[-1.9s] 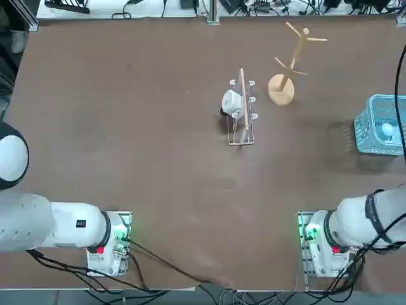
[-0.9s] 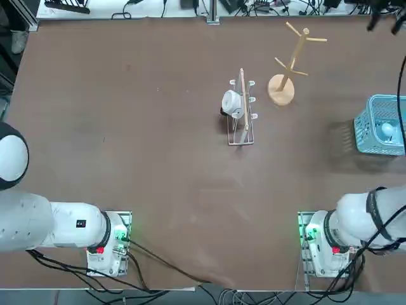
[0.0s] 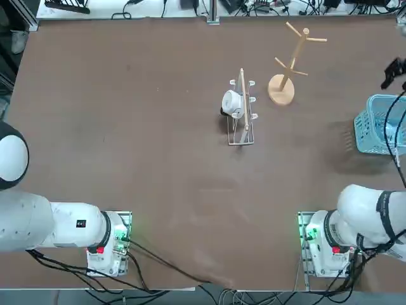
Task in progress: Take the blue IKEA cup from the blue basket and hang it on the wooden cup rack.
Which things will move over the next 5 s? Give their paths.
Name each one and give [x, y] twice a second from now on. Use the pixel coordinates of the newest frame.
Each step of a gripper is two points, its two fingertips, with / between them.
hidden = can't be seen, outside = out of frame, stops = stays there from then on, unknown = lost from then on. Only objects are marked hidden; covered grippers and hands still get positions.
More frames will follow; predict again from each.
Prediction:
right gripper: [383, 88]/[403, 90] [386, 105]/[404, 106] [383, 116]/[400, 116] [383, 124]/[399, 124] [381, 128]/[397, 128] [380, 130]/[395, 129] [378, 131]/[393, 130] [377, 133]/[392, 132] stops

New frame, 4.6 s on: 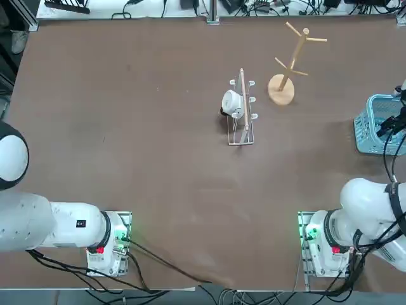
light blue cup: [386, 132] [386, 132] [386, 132] [386, 132] [384, 130] [388, 121] [402, 104] [405, 76] [395, 41] [382, 18] [362, 11]
right gripper: [377, 136]/[391, 134] [377, 135]/[391, 134] [377, 135]/[390, 134] [377, 134]/[390, 133] [377, 130]/[390, 128] [390, 119]/[398, 118] outside outside [402, 34]/[405, 30] [390, 10]/[392, 7] [371, 3]/[371, 1]

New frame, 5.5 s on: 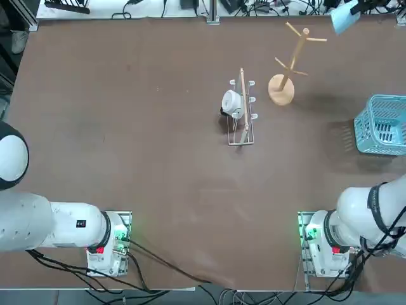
light blue cup: [345, 17] [334, 21] [330, 23] [336, 23] [345, 23] [341, 27] [338, 29] [332, 31] [327, 32] [324, 32] [322, 33]
right gripper: [351, 11]/[351, 6] [339, 16]/[339, 11] [335, 18]/[335, 13] [341, 18]/[341, 13] [351, 18]/[350, 13] [346, 23]/[347, 17] [342, 26]/[343, 20] [336, 28]/[337, 22] [331, 29]/[331, 24] [328, 29]/[329, 24] [325, 30]/[327, 24]

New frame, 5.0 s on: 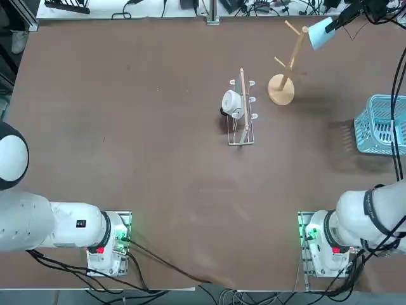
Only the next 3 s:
light blue cup: [322, 33] [317, 46] stops
right gripper: [325, 30]/[327, 24] [329, 32]/[326, 27] [337, 26]/[333, 21] [350, 19]/[353, 17] [361, 15]/[380, 18] [365, 15]/[389, 19] [357, 15]/[382, 16]

